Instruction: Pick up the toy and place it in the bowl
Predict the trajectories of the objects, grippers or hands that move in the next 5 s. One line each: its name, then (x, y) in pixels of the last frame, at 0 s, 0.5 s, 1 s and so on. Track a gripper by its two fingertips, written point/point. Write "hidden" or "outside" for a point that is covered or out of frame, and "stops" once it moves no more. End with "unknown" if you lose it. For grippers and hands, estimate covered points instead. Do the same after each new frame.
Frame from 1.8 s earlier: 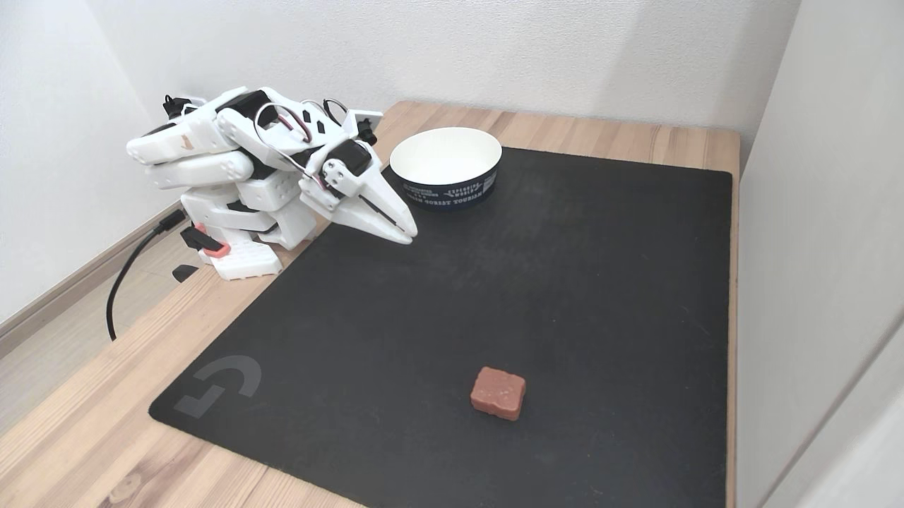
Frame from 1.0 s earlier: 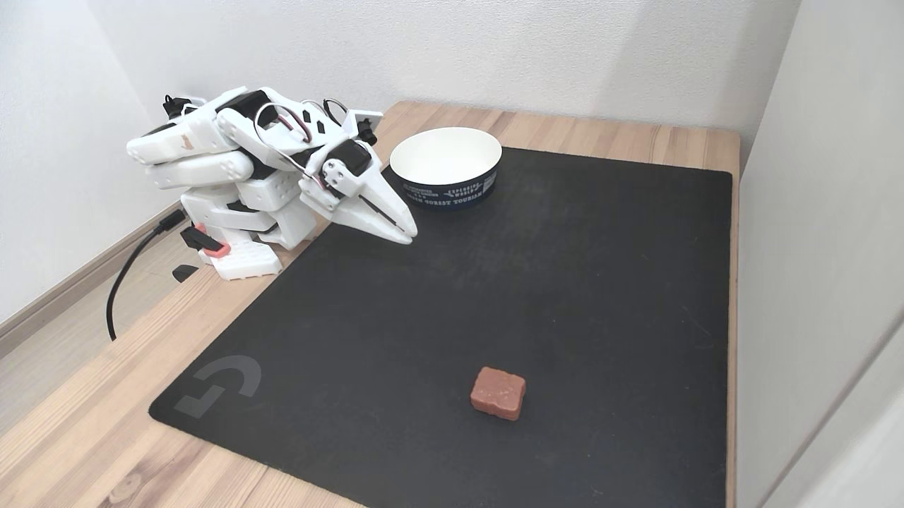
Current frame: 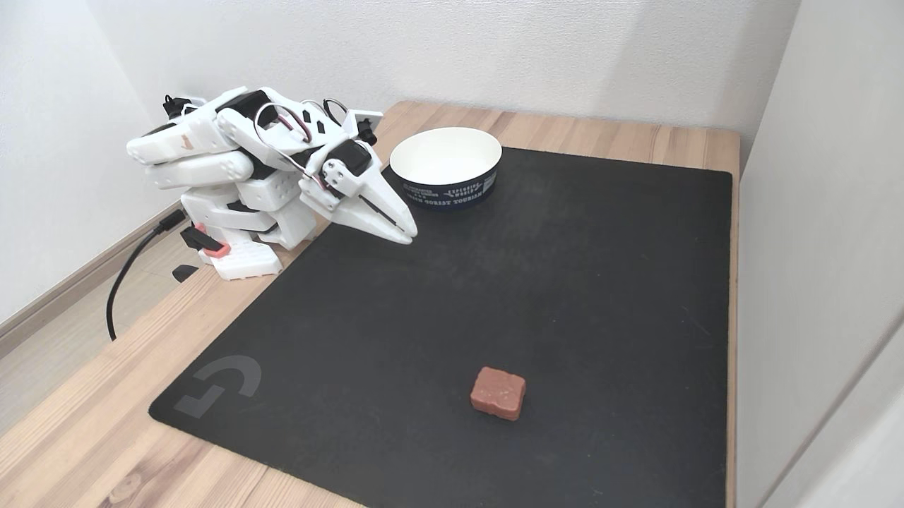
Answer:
gripper: (412, 241)/(412, 241) (412, 242)/(412, 242) (412, 242)/(412, 242) (408, 242)/(408, 242) (400, 218)/(400, 218) (427, 249)/(427, 249) (466, 331)/(467, 331) (494, 391)/(494, 391) (502, 370)/(502, 371) (509, 363)/(509, 363) (497, 367)/(497, 367)

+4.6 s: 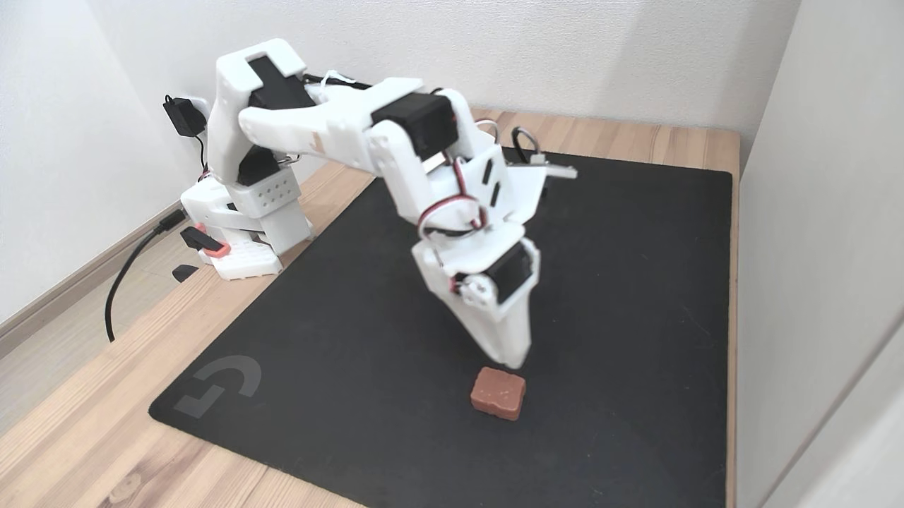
brown toy block: (499, 394) (499, 394) (499, 394) (499, 394) (499, 394) (499, 394) (499, 394) (499, 394) (500, 382) (501, 370) (514, 289)
gripper: (505, 363)/(506, 363) (496, 367)/(496, 368) (495, 368)/(495, 368) (477, 365)/(478, 365) (462, 357)/(512, 369) (460, 363)/(510, 377) (468, 387)/(517, 402) (474, 398)/(523, 414) (472, 396)/(487, 400) (477, 394)/(490, 401) (508, 290)/(520, 294)

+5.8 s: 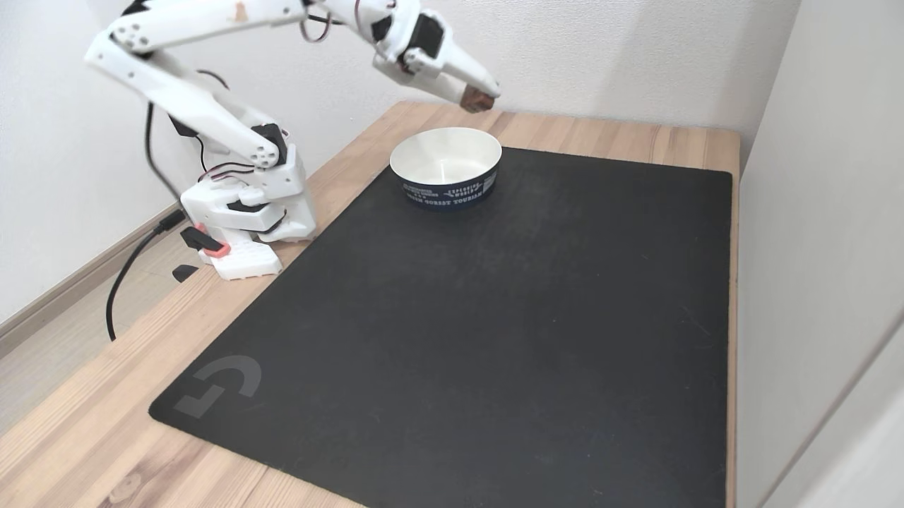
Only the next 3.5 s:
brown toy block: (477, 97) (477, 125) (476, 152) (475, 173) stops
gripper: (478, 106)/(486, 102) (430, 138)/(437, 136) (427, 149)/(434, 147) (425, 147)/(441, 141) (442, 139)/(442, 138) (434, 208)/(434, 208) (417, 236)/(417, 235) (414, 239)/(414, 239)

